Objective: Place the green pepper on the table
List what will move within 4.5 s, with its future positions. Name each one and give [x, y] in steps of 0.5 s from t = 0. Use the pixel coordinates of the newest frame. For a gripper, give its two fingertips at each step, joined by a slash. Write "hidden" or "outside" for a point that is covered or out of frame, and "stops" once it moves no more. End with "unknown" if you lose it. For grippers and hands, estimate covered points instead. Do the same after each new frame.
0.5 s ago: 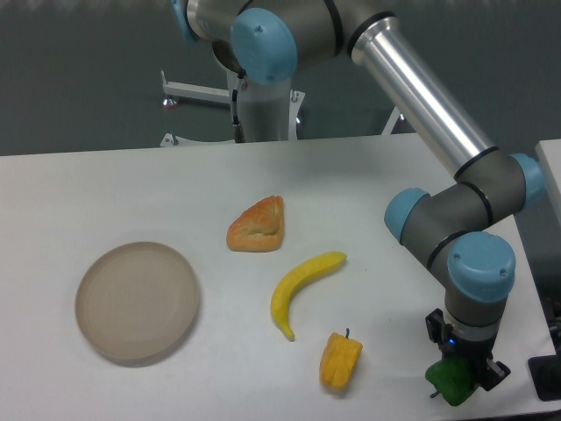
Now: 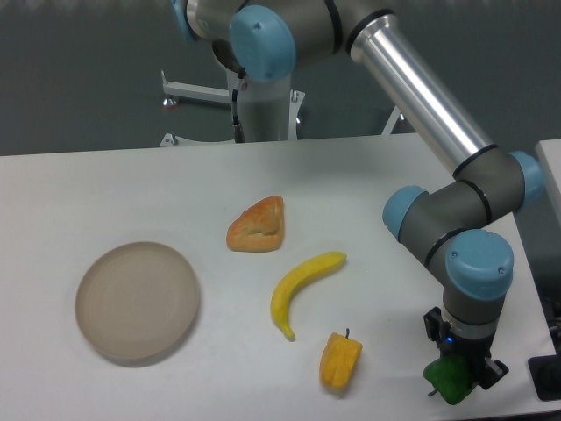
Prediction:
green pepper: [450, 379] [440, 333] [430, 286] [436, 238] [420, 214] [408, 213] [404, 214] [404, 214] [405, 216] [406, 218]
gripper: [468, 378]/[453, 364] [454, 358]/[440, 345] [435, 295]/[421, 283] [451, 239]/[440, 227] [433, 216]/[422, 205] [419, 216]/[409, 205] [414, 217]/[404, 206] [414, 217]/[403, 205] [433, 225]/[404, 193] [459, 236]/[423, 204]

